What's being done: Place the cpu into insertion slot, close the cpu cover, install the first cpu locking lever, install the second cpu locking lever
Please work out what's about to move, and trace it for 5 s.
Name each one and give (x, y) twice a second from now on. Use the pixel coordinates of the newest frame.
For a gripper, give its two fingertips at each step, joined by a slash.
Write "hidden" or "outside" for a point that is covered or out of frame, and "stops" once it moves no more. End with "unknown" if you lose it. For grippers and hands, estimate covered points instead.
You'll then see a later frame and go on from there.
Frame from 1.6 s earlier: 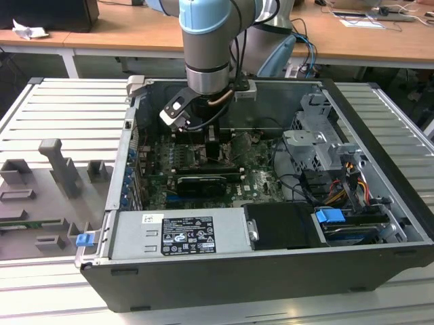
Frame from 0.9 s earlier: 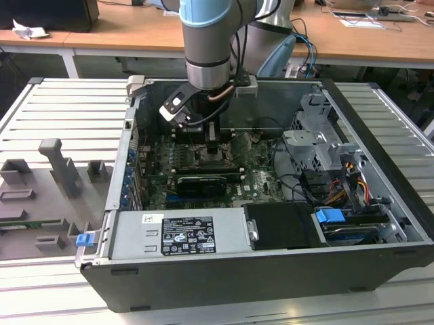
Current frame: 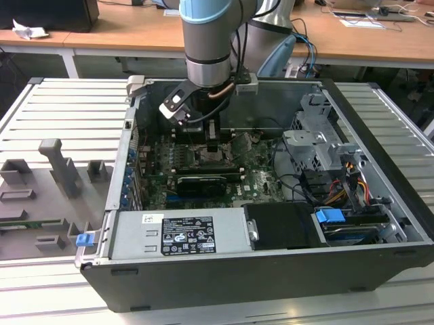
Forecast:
gripper: (214, 159)/(213, 159) (214, 157)/(214, 157) (214, 156)/(214, 156) (214, 155)/(214, 155) (214, 155)/(214, 155) (214, 155)/(214, 155) (214, 153)/(214, 152) (214, 146)/(214, 146) (215, 143)/(214, 143) (219, 143)/(219, 143) (230, 142)/(230, 142)

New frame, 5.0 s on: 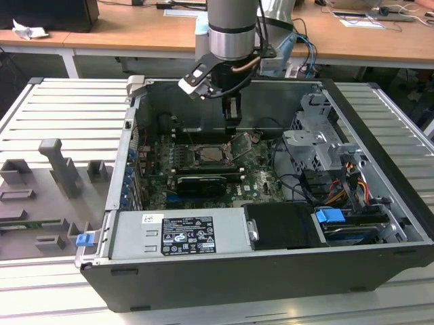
gripper: (230, 142)/(230, 142) (240, 142)/(240, 142) (244, 142)/(244, 142) (245, 143)/(245, 143) (250, 144)/(250, 143) (253, 144)/(253, 144) (258, 145)/(258, 145) (261, 147)/(261, 147) (259, 148)/(259, 147) (257, 147)/(257, 147) (255, 147)/(255, 146)

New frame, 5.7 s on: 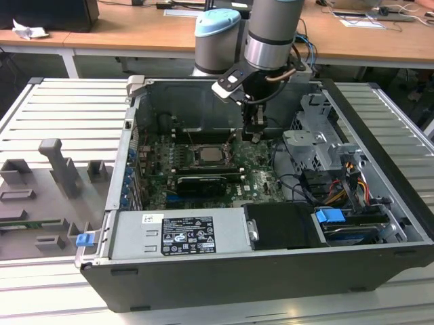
metal cpu socket cover: (233, 143) (232, 143) (231, 142) (228, 142) (223, 144) (217, 149) (211, 154) stops
gripper: (249, 147)/(249, 147) (247, 147)/(247, 147) (246, 147)/(246, 147) (241, 147)/(241, 147) (235, 148)/(235, 148) (231, 148)/(231, 148) (227, 149)/(227, 149) (222, 150)/(222, 149) (217, 150)/(217, 149) (215, 150)/(215, 150) (211, 150)/(211, 150)

